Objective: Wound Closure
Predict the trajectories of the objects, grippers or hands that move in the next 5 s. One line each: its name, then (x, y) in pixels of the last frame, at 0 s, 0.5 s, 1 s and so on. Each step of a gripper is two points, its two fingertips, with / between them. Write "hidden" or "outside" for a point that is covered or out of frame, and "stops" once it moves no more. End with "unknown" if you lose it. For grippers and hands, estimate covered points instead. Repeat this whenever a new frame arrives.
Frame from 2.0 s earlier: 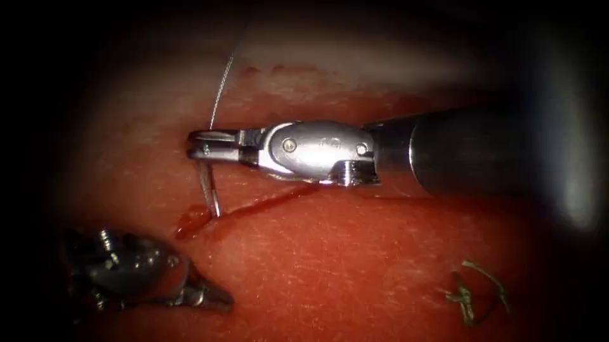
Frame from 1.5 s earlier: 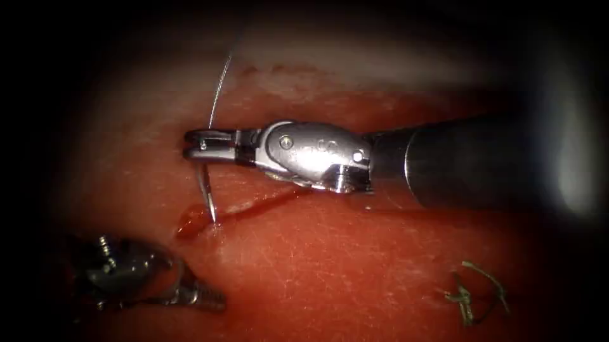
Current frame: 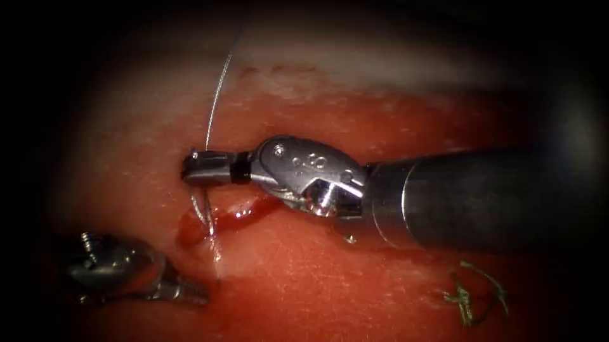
curved suture needle: (208, 217) (214, 222) (219, 228) (222, 229) (222, 226) (226, 235) (223, 245) (210, 256) (176, 262) (136, 230) (112, 219)
braided suture thread: (214, 105) (214, 109) (213, 113) (213, 116) (213, 116) (217, 120) (220, 127) (215, 136) (211, 144) (203, 151) (199, 152)
left gripper: (208, 292)/(207, 301) (204, 285)/(202, 301) (199, 278)/(198, 301) (206, 268)/(206, 299) (229, 256)/(229, 293) (249, 262)/(250, 281) (243, 261)/(246, 272) (228, 270)/(228, 278) (193, 269)/(192, 276) (142, 231)/(139, 245) (112, 220)/(108, 238)
right gripper: (185, 161)/(183, 177) (207, 166)/(204, 190) (229, 170)/(224, 204) (249, 166)/(245, 206) (268, 151)/(265, 191) (266, 151)/(261, 194) (265, 164)/(266, 207) (264, 203)/(268, 250) (248, 232)/(252, 276) (241, 232)/(246, 279) (218, 227)/(223, 272)

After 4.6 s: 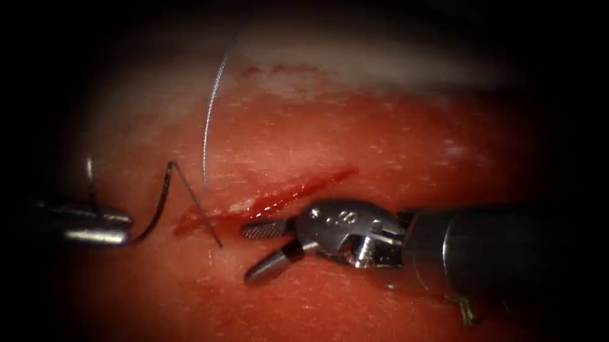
curved suture needle: (128, 221) (108, 219) (99, 226) (115, 256) (104, 229) (76, 176) (69, 157) (77, 161) (60, 153) (41, 121) (42, 123)
braided suture thread: (202, 152) (198, 152) (197, 154) (202, 174) (208, 176) (204, 150) (202, 146) (204, 159) (199, 165) (202, 143) (211, 147)
left gripper: (131, 222)/(128, 237) (108, 219)/(103, 238) (101, 229)/(95, 249) (78, 245)/(73, 261) (51, 222)/(47, 235) (39, 175)/(36, 189) (41, 157)/(38, 171) (50, 162)/(46, 175) (35, 152)/(32, 166) (18, 121)/(15, 135) (18, 123)/(15, 137)
right gripper: (241, 231)/(245, 278) (212, 226)/(218, 270) (206, 239)/(208, 256) (173, 313)/(176, 322) (196, 284)/(206, 337) (218, 249)/(226, 312) (220, 263)/(224, 308) (211, 304)/(213, 322) (194, 322)/(204, 338) (242, 274)/(259, 333) outside

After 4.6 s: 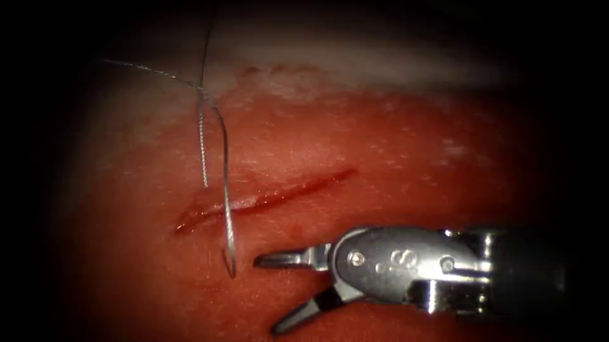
curved suture needle: (38, 114) (43, 126) (48, 138) (49, 142) (50, 142) (53, 144) (54, 145) (56, 145) (58, 147) (61, 149) (63, 151)
braided suture thread: (203, 138) (213, 150) (223, 161) (226, 166) (230, 166) (236, 169) (236, 170) (234, 172) (243, 172) (259, 172) (257, 170)
left gripper: (14, 114)/(11, 128) (19, 125)/(16, 140) (24, 137)/(21, 151) (25, 141)/(22, 155) (26, 142)/(23, 156) (27, 144)/(24, 158) (29, 145)/(26, 159) (30, 146)/(27, 160) (32, 148)/(29, 162) (34, 150)/(31, 164) (36, 152)/(34, 166)
right gripper: (255, 261)/(273, 331) outside outside (225, 311)/(240, 341) (219, 254)/(231, 307) (222, 248)/(225, 268) (230, 245)/(236, 275) (240, 239)/(252, 294) (240, 259)/(252, 311) (233, 297)/(240, 326) (227, 327)/(231, 337)

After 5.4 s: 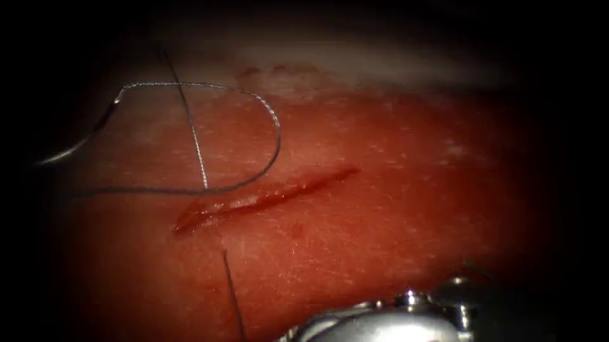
braided suture thread: (198, 166) (192, 174) (181, 188) (189, 181) (191, 182) (187, 184) (187, 181) (195, 179) (196, 179) (194, 179) (205, 168)
right gripper: outside (226, 237)/(241, 297) (217, 274)/(219, 283) (235, 330)/(241, 337) (219, 281)/(232, 320) (210, 257)/(221, 295) (220, 315)/(224, 319) outside (219, 247)/(236, 304) (222, 276)/(231, 306) (224, 297)/(226, 308)

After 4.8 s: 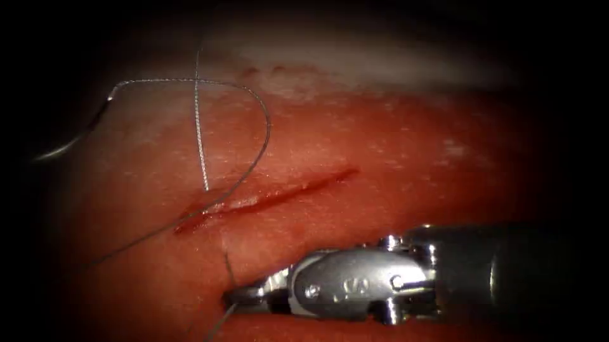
braided suture thread: (193, 179) (217, 157) (217, 157) (214, 157) (199, 170) (189, 177) (185, 177) (182, 177) (185, 176) stops
right gripper: (224, 297)/(226, 308) outside (231, 252)/(250, 313) (216, 249)/(223, 280) outside (212, 315)/(233, 341) (211, 282)/(222, 300) (213, 266)/(214, 276) (222, 340)/(230, 341) (222, 313)/(246, 341) (214, 239)/(231, 295)

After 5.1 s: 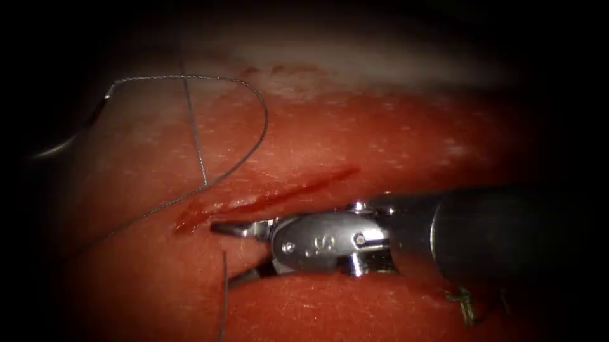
curved suture needle: (55, 144) (55, 144) (55, 144) (56, 144) hidden hidden hidden hidden (174, 114) stops
braided suture thread: (188, 174) (179, 176) (187, 179) (187, 181) (174, 178) (166, 175) (173, 172) (180, 168) stops
left gripper: (29, 145)/(27, 160) (29, 145)/(27, 160) (29, 145)/(27, 160) (30, 145)/(28, 160) outside outside outside outside (106, 100)/(103, 132) (83, 126)/(77, 161) (80, 138)/(76, 171)
right gripper: (211, 227)/(226, 284) (205, 263)/(206, 276) outside (216, 304)/(243, 341) (229, 285)/(254, 337) (237, 262)/(260, 325) (227, 220)/(239, 284) (218, 179)/(219, 243) (216, 133)/(199, 187) (207, 115)/(182, 158) (194, 115)/(186, 131)

